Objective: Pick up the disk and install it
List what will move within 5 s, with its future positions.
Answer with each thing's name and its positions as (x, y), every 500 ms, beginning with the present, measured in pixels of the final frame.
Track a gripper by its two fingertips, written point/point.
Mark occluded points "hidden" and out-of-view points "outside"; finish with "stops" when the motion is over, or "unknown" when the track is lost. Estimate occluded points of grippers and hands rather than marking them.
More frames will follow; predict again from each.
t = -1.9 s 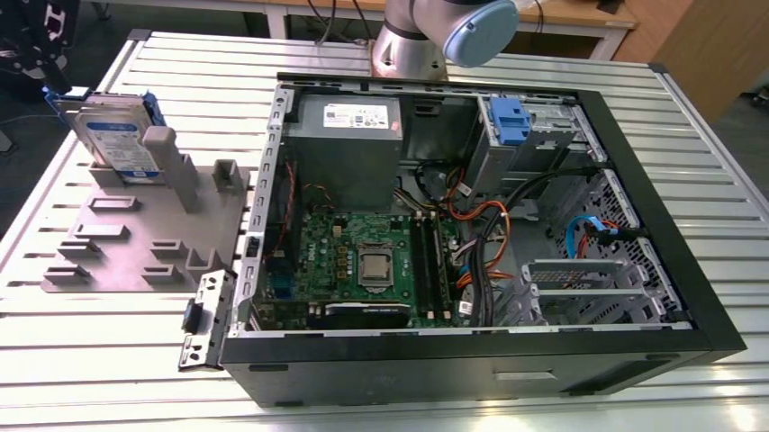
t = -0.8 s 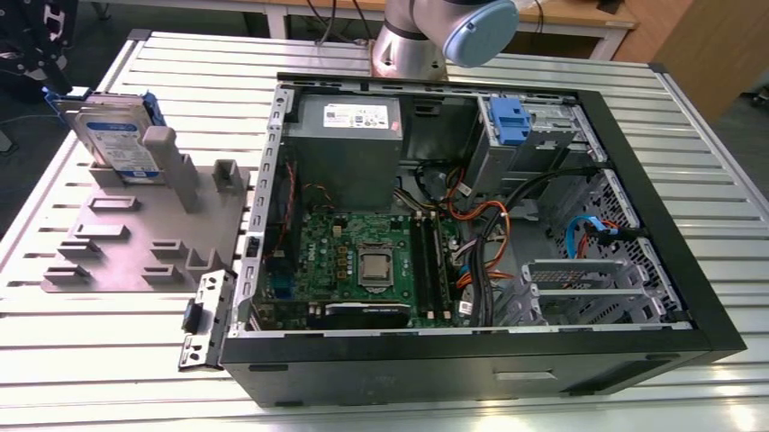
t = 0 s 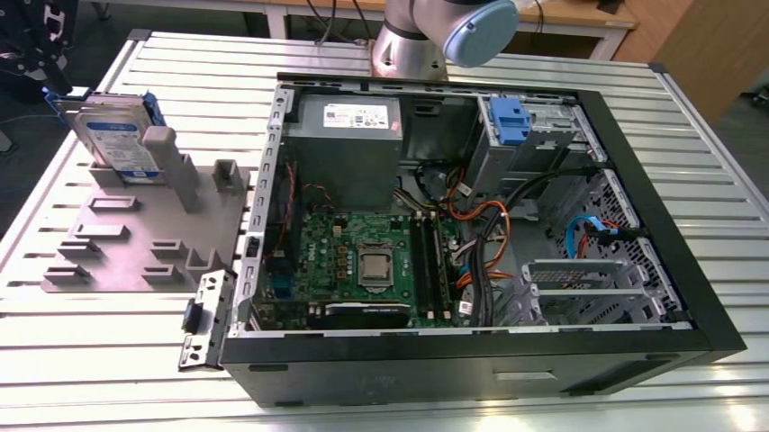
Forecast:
gripper: (65, 90)/(64, 90) (65, 90)/(64, 90) (64, 90)/(64, 91) (64, 91)/(63, 91) (64, 92)/(63, 92) (64, 92)/(63, 93) (67, 89)/(67, 89) (69, 87)/(69, 87) (70, 87)/(70, 88) (75, 83)/(66, 96) (77, 80)/(64, 101)

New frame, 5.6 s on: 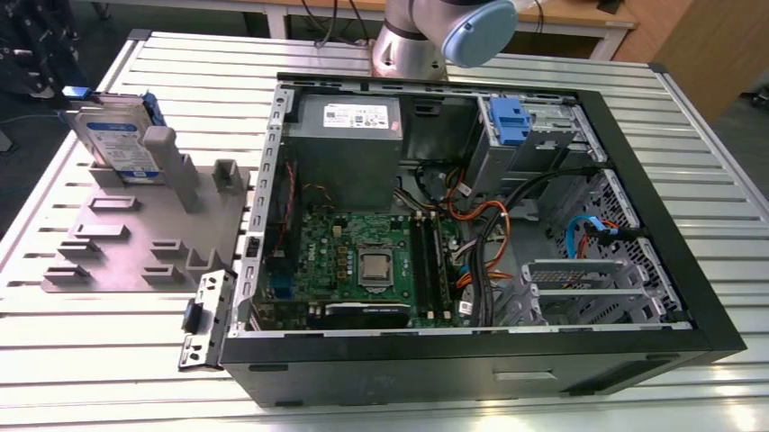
gripper: (80, 82)/(65, 107) (82, 86)/(66, 110) (82, 89)/(67, 114) (85, 93)/(70, 118) (85, 93)/(70, 118) (86, 93)/(71, 118) (87, 96)/(73, 121) (90, 100)/(75, 124) stops

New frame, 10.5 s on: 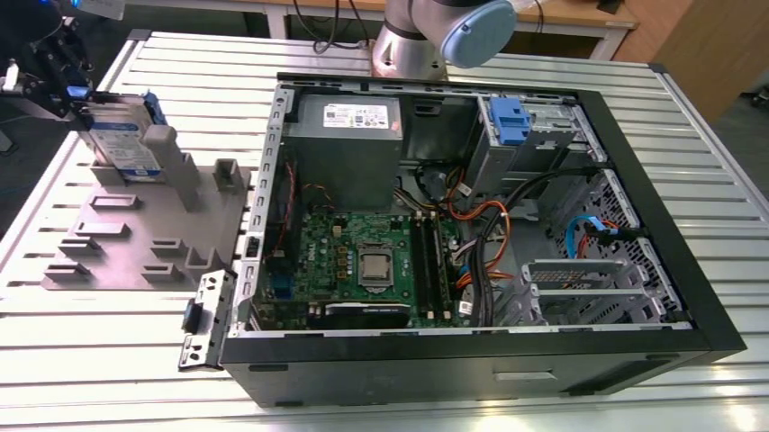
gripper: (94, 109)/(83, 128) (93, 111)/(84, 127) (93, 112)/(84, 127) (91, 109)/(82, 124) (90, 107)/(81, 122) (89, 105)/(80, 120) (88, 103)/(79, 118) stops

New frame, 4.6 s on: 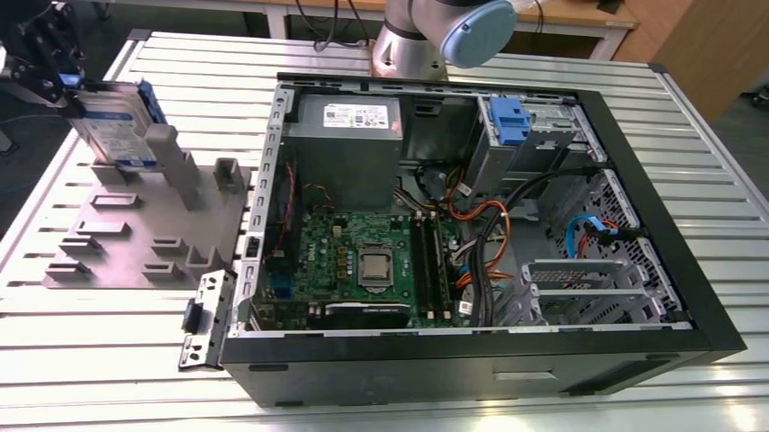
hard disk in blue caddy: (114, 125) (113, 123) (112, 122) (111, 120) (110, 118) (109, 117) (107, 115) (107, 113) (106, 112) stops
gripper: (86, 99)/(77, 114) (85, 98)/(76, 113) (84, 96)/(74, 111) (83, 94)/(73, 109) (81, 92)/(72, 107) (80, 90)/(70, 105) (78, 87)/(69, 102) (78, 87)/(68, 102) (77, 86)/(68, 101) stops

